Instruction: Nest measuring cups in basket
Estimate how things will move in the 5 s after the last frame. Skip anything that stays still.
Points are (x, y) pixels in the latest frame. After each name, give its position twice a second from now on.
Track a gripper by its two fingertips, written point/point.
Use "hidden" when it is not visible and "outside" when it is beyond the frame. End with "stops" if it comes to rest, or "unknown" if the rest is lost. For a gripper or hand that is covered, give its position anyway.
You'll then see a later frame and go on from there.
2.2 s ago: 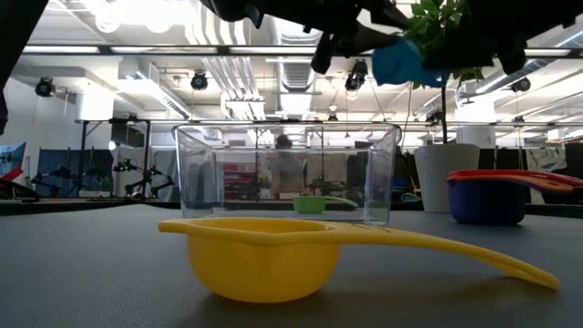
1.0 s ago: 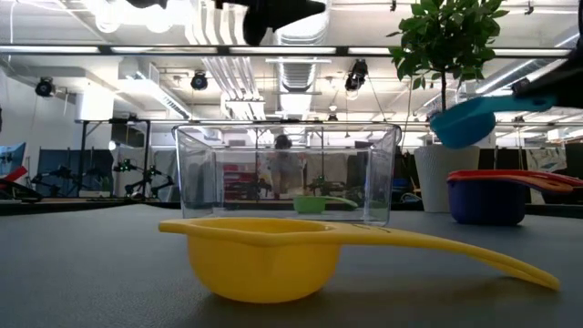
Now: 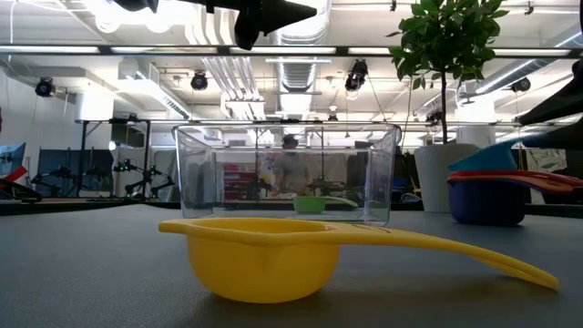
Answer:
teal measuring cup: (495, 159) (497, 179) stops
green measuring cup: (321, 204) (321, 204) (321, 204) (321, 204) (321, 204) (321, 204) (321, 204) (318, 204) (310, 182) (299, 128) (252, 80)
robot's left gripper: (315, 9)/outside (312, 17)/outside (280, 81)/(291, 76) (265, 107)/(272, 95) (267, 139)/(277, 131) (280, 181)/(293, 178) (286, 191)/(299, 190) (287, 202)/(298, 201) (297, 194)/(299, 194) (283, 111)/(283, 111) (236, 64)/(236, 63)
robot's right gripper: (526, 124)/(529, 141) (543, 121)/(549, 140) (529, 65)/(528, 82) (526, 69)/(525, 84) (515, 68)/(515, 80) (515, 68)/(514, 80) (516, 69)/(514, 80) (516, 69)/(514, 80) (516, 69)/(514, 80) (516, 72)/(514, 83) (516, 74)/(514, 85)

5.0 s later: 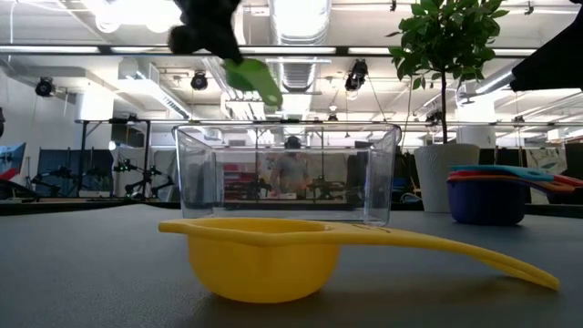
green measuring cup: (252, 80) (244, 48) (281, 37) (325, 35) (348, 34) (361, 33) (360, 32) (358, 33) (356, 31) (349, 32) (352, 19)
robot's left gripper: (236, 64)/(236, 63) (222, 54)/(222, 53) (248, 29)/(248, 28) (291, 19)/(292, 18) (303, 13)/(304, 13) (322, 10)/(323, 9) (324, 8)/(324, 8) (327, 10)/(328, 10) (326, 11)/(327, 10) (321, 18)/(329, 14) outside
robot's right gripper: (516, 74)/(514, 85) (514, 70)/(512, 81) (513, 64)/(511, 76) (487, 11)/(482, 24) (439, 28)/(446, 25) (398, 32)/(412, 18) (371, 50)/(396, 28) (354, 58)/(373, 38) (355, 54)/(368, 41) (350, 55)/(361, 43) (356, 48)/(368, 37)

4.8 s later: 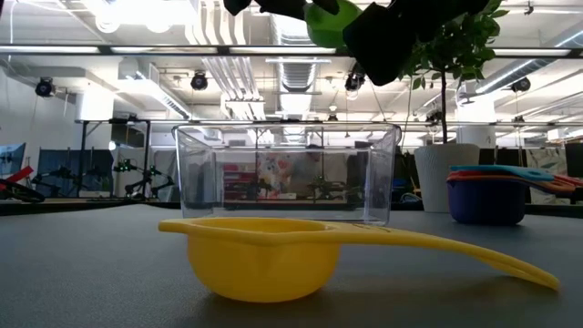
teal measuring cup: (497, 179) (497, 179) (497, 179) (497, 179) (497, 179) (497, 179) (497, 179) (497, 179) (479, 183) (467, 183) (457, 182)
green measuring cup: (348, 28) (357, 5) (424, 55) (491, 123) (495, 130) (498, 136) (499, 138) (499, 138) (489, 147) (476, 147) (462, 146)
large dark purple measuring cup: (496, 200) (496, 200) (496, 200) (496, 200) (496, 200) (496, 200) (496, 200) (496, 200) (470, 199) (457, 199) (452, 200)
red measuring cup: (512, 182) (512, 182) (512, 182) (512, 182) (512, 182) (512, 182) (512, 182) (512, 182) (490, 188) (477, 189) (469, 187)
orange measuring cup: (507, 190) (507, 190) (507, 190) (507, 190) (507, 190) (507, 190) (507, 190) (507, 190) (483, 195) (470, 194) (462, 192)
robot's left gripper: (317, 18)/(331, 9) outside outside outside (258, 7)/(272, 2) (257, 10)/(271, 5) stops
robot's right gripper: (353, 52)/(365, 41) (359, 29)/(370, 21) (426, 66)/(434, 70) (506, 124)/(515, 126) (515, 128)/(529, 130) (544, 133)/(556, 137) (546, 31)/(550, 45) (507, 80)/(507, 81) (516, 125)/(516, 125) (492, 91)/(492, 91) (518, 36)/(518, 36)

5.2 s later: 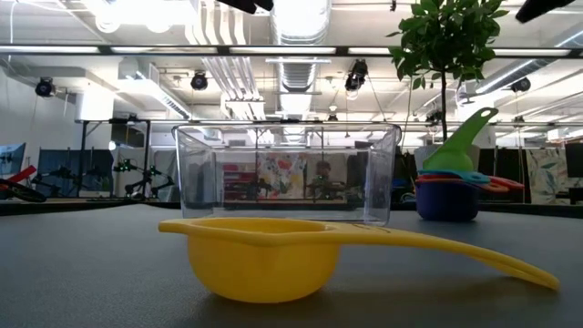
teal measuring cup: (452, 181) (452, 181) (452, 181) (450, 181) (443, 180) (434, 180) stops
green measuring cup: (456, 146) (456, 146) (456, 146) (454, 145) (445, 140) (435, 128) (433, 123) (437, 139) (440, 154) (443, 169) (446, 178)
large dark purple measuring cup: (450, 200) (450, 200) (450, 200) (449, 200) (445, 201) (440, 201) stops
red measuring cup: (465, 186) (465, 186) (465, 186) (465, 185) (458, 185) (449, 186) stops
orange measuring cup: (459, 191) (459, 191) (459, 191) (458, 191) (451, 191) (442, 191) stops
robot's left gripper: (254, 10)/(268, 7) (251, 24)/(264, 22) (251, 25)/(264, 24) (251, 26)/(264, 25) (251, 26)/(264, 25) (251, 26)/(264, 25) (250, 29)/(263, 28) (250, 29)/(263, 28) (250, 29)/(264, 28) (251, 30)/(265, 28) (254, 35)/(266, 32)
robot's right gripper: (520, 20)/(520, 20) (516, 64)/(507, 64) (505, 105)/(495, 95) (484, 120)/(480, 111) (473, 114)/(473, 114) (455, 83)/(455, 83) (453, 90)/(453, 90) (454, 106)/(454, 106) (466, 124)/(464, 117) (479, 140)/(466, 117) (476, 37)/(476, 37)

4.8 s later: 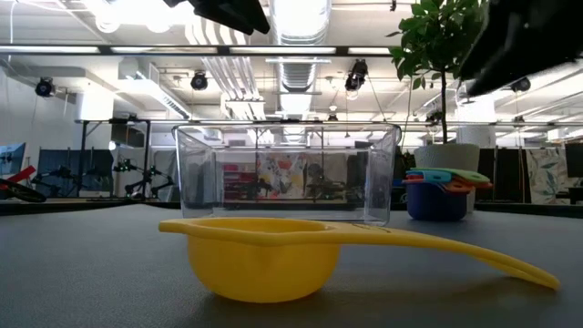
robot's left gripper: (251, 31)/(264, 30) (252, 45)/(260, 37) (117, 98)/(104, 74) outside outside outside outside outside outside (247, 1)/(247, 1) (271, 9)/(271, 9)
robot's right gripper: (470, 96)/(462, 77) (492, 29)/(490, 45) (509, 19)/(493, 46) outside/(501, 2) outside/(500, 1) outside/(491, 6) outside/(491, 7) outside/(486, 14) outside outside outside

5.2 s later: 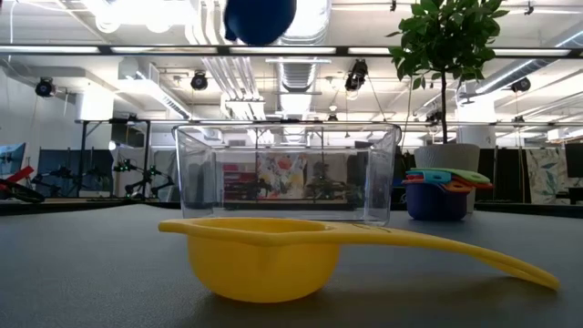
blue measuring cup: (261, 15) (293, 45) (303, 66) (294, 73) (290, 78) (290, 74) (289, 89) (279, 186) (281, 205) stops
robot's left gripper: (279, 21)/(279, 21) (291, 53)/(291, 53) (292, 71)/(292, 71) (284, 77)/(284, 77) (279, 80)/(279, 80) (279, 80)/(279, 80) (278, 63)/(276, 64) (241, 9)/(240, 7) (235, 65)/(230, 62) (275, 139)/(272, 136) (275, 189)/(275, 187)
robot's right gripper: outside outside (342, 20)/(344, 11) (305, 59)/(310, 46) (311, 75)/(317, 64) (313, 74)/(316, 68) (339, 85)/(342, 82) (373, 85)/(373, 85) (376, 34)/(376, 34) outside (421, 26)/(421, 26)

